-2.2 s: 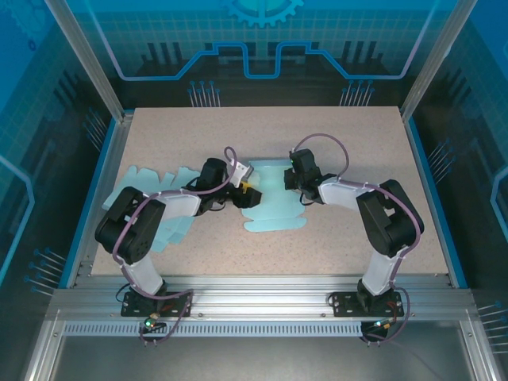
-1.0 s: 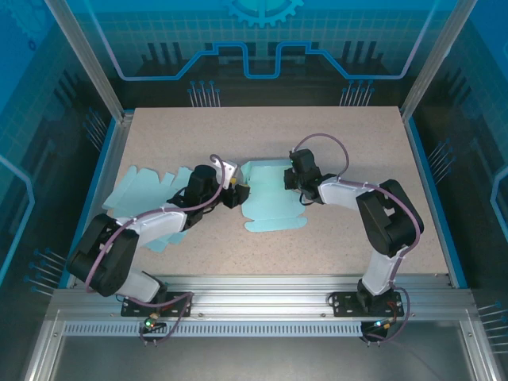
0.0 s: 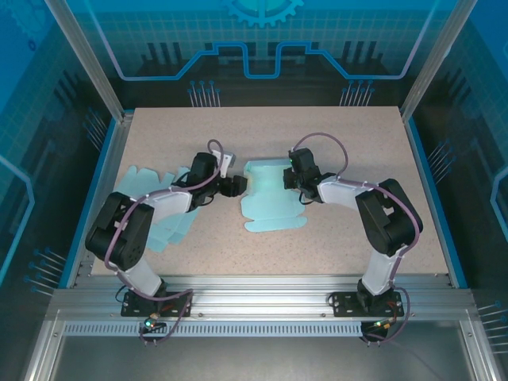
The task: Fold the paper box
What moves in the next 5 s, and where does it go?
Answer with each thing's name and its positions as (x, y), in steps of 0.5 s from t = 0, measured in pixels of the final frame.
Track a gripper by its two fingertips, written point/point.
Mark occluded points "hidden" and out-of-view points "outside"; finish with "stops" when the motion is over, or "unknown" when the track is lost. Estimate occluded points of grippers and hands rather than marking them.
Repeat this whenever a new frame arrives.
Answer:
light blue paper box: (273, 195) (272, 194) (270, 192) (269, 193) (270, 196) (271, 196) (273, 194) (271, 194) (269, 194) (265, 191) (260, 191)
robot's left gripper: (229, 177)/(244, 181) (238, 176)/(252, 181) (244, 172)/(253, 175) (247, 173)/(252, 174) (244, 182)/(246, 182) (243, 182)/(245, 182) (244, 182)/(246, 182) (243, 184)/(245, 184) (240, 174)/(244, 174) (239, 172)/(240, 172) (236, 174)/(237, 174)
robot's right gripper: (291, 174)/(292, 173) (290, 173)/(292, 173) (290, 173)/(291, 173) (291, 173)/(293, 173) (288, 176)/(292, 176) (287, 174)/(291, 173) (291, 171)/(293, 171) (289, 175)/(291, 174) (287, 178)/(289, 178) (282, 180)/(286, 179) (278, 184)/(291, 182)

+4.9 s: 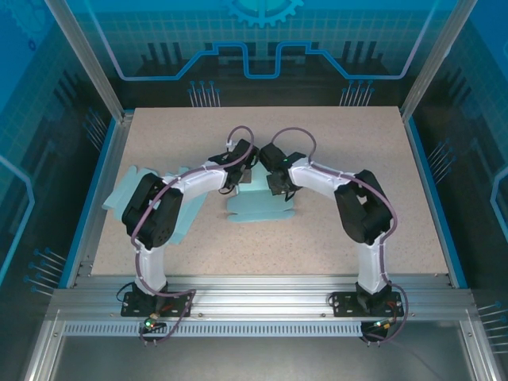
robot's left gripper: (236, 173)/(236, 173) (241, 176)/(242, 176) (240, 176)/(241, 177) (230, 180)/(239, 186) (232, 172)/(250, 182) (222, 152)/(249, 162) (192, 188)/(218, 173) (216, 194)/(238, 179) (232, 179)/(241, 176) (232, 184)/(242, 181) (246, 171)/(247, 172)
robot's right gripper: (279, 188)/(290, 185) (295, 168)/(310, 168) (300, 168)/(315, 169) (301, 168)/(316, 169) (298, 168)/(313, 169) (286, 173)/(300, 173) (280, 174)/(299, 171) (281, 176)/(306, 172) (286, 170)/(313, 167) (293, 169)/(320, 168) (295, 169)/(322, 168)

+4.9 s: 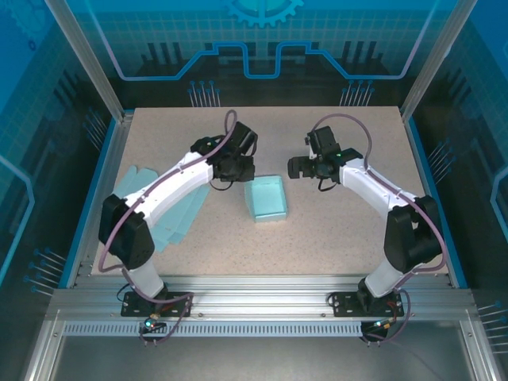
light blue paper box: (265, 198) (268, 192) (276, 184) (283, 181) (283, 180) (283, 180) (283, 180) (283, 179) (283, 179) (283, 178) (286, 175)
robot's left gripper: (242, 174)/(245, 174) (259, 162)/(259, 162) (277, 156)/(277, 156) (288, 156)/(288, 158) (289, 150)/(289, 165) (224, 116)/(247, 131) (230, 161)/(250, 167) (245, 155)/(260, 161) (252, 154)/(262, 158) (256, 159)/(261, 161) (264, 160)/(265, 160)
robot's right gripper: (294, 169)/(322, 168) (300, 170)/(327, 169) (314, 175)/(341, 179) (310, 185)/(332, 187) (311, 179)/(330, 180) (315, 170)/(337, 171) (310, 166)/(329, 164) (305, 164)/(320, 163) (303, 163)/(315, 162) (304, 162)/(312, 161) (306, 162)/(309, 162)

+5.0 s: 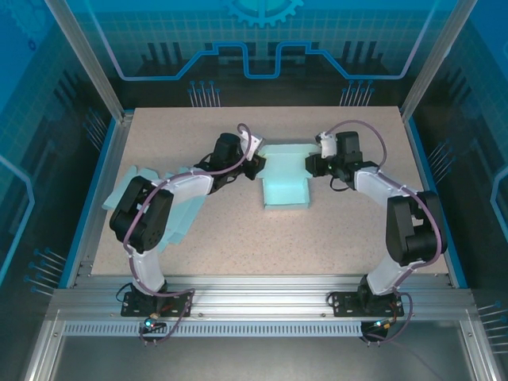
light blue paper box: (286, 175) (281, 172) (280, 168) (279, 164) (278, 167) (276, 171) (274, 176) (270, 183) stops
robot's left gripper: (264, 160)/(265, 160) (262, 153)/(264, 153) (262, 144)/(264, 144) (259, 148)/(261, 148) (258, 153)/(261, 152) (256, 158)/(258, 158) (256, 167)/(258, 167) (251, 184)/(269, 186) (240, 191)/(263, 194) (227, 172)/(254, 175) (267, 164)/(281, 167)
robot's right gripper: (306, 162)/(309, 162) (304, 161)/(305, 161) (302, 148)/(303, 148) (299, 150)/(299, 150) (298, 154)/(298, 154) (296, 162)/(297, 162) (295, 169)/(296, 169) (291, 178)/(292, 178) (289, 179)/(289, 179) (289, 180)/(289, 180) (288, 184)/(290, 183)

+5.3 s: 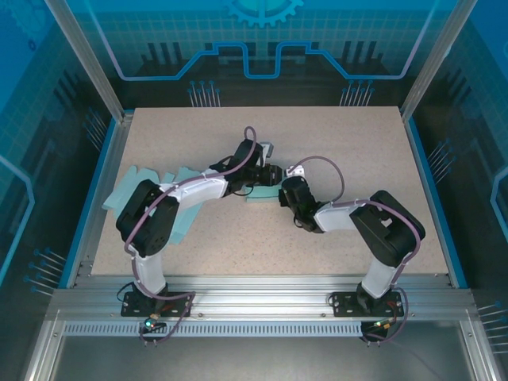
robot's left gripper: (270, 174)/(279, 175) (270, 177)/(277, 176) (271, 177)/(278, 177) (271, 177)/(278, 177) (268, 178)/(276, 178) (255, 172)/(265, 172) (239, 180)/(246, 180) (241, 187)/(246, 187) (242, 184)/(244, 184) (240, 180)/(241, 180) (239, 178)/(239, 178)
robot's right gripper: (287, 185)/(290, 185) (277, 197)/(295, 192) (279, 192)/(308, 183) (288, 178)/(316, 175) (286, 193)/(301, 191) (284, 194)/(302, 192) (287, 187)/(308, 192) (280, 192)/(297, 199) (280, 187)/(292, 196) (276, 182)/(284, 191) (273, 183)/(282, 192)

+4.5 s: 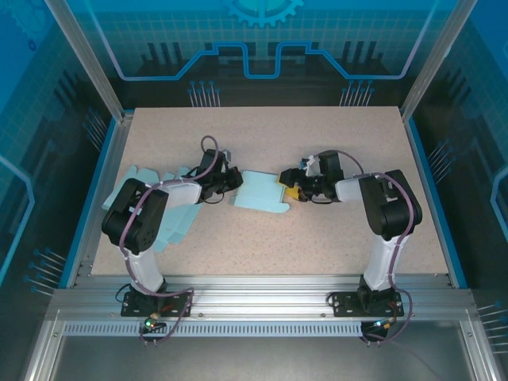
light blue paper box: (260, 191) (258, 190) (255, 189) (259, 190) (261, 188) (274, 186) (278, 187) (275, 189) (271, 193) (274, 203) (274, 203)
robot's left gripper: (240, 180)/(241, 180) (239, 178)/(239, 178) (237, 177)/(237, 176) (235, 185)/(235, 185) (224, 190)/(232, 186) (256, 186)/(270, 207) (258, 184)/(268, 203) (261, 191)/(265, 202) (258, 194)/(261, 205) (261, 203)/(263, 213) (263, 197)/(265, 214)
robot's right gripper: (276, 182)/(284, 191) (273, 183)/(282, 192) (270, 189)/(283, 197) (268, 189)/(278, 196) (271, 184)/(276, 189) (287, 180)/(292, 186) (288, 185)/(292, 192) (287, 184)/(293, 194) (310, 176)/(323, 188) (311, 181)/(335, 182) (302, 188)/(315, 186)

